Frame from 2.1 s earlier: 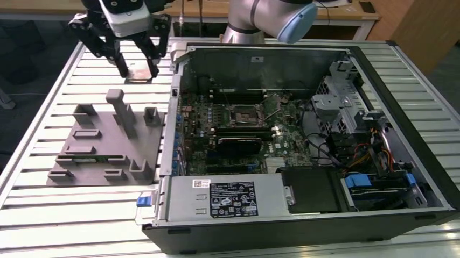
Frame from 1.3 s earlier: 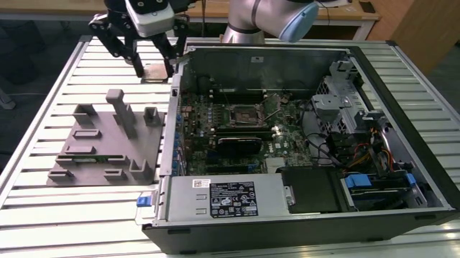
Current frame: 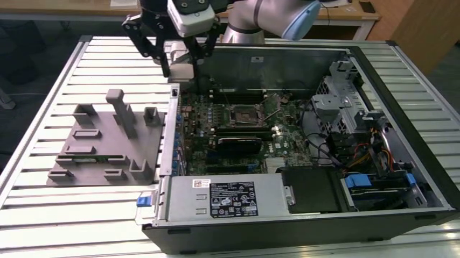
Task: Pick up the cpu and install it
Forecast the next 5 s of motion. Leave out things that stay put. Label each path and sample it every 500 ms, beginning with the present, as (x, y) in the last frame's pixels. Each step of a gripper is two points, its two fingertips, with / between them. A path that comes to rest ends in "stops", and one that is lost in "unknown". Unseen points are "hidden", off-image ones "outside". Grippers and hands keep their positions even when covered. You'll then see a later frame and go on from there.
silver square CPU: (181, 72) (191, 72) (202, 72) (211, 73) (219, 73) (227, 75) (232, 78) (236, 82) (240, 85) (243, 88) (246, 90)
gripper: (194, 74)/(168, 74) (204, 74)/(179, 74) (214, 74)/(189, 74) (223, 74)/(198, 74) (231, 75)/(206, 75) (238, 77)/(214, 77) (245, 80)/(221, 79) (249, 83)/(225, 83) (252, 87)/(228, 87) (254, 90)/(231, 89) (257, 92)/(234, 92)

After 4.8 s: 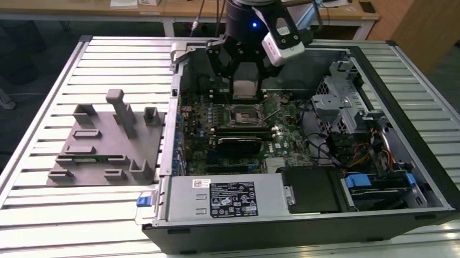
silver square CPU: (244, 90) (248, 91) (251, 93) (255, 95) (259, 97) (263, 99) (266, 100) (266, 101) (265, 101) (263, 102) (262, 103)
gripper: (255, 91)/(233, 91) (258, 93)/(235, 93) (261, 96)/(239, 95) (265, 98)/(243, 98) (269, 100)/(247, 99) (272, 101)/(251, 101) (275, 103)/(254, 102) (276, 103)/(254, 103) (275, 103)/(254, 103) (273, 104)/(252, 103) (271, 105)/(251, 105)

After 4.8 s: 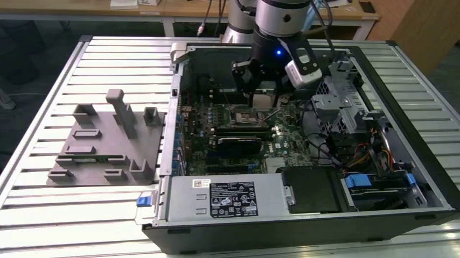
silver square CPU: (262, 102) (261, 104) (259, 105) (257, 105) (255, 105) (253, 105) stops
gripper: (272, 105)/(251, 104) (270, 106)/(250, 106) (269, 107)/(249, 107) (267, 107)/(247, 107) (264, 107)/(245, 107) (262, 107)/(243, 106) stops

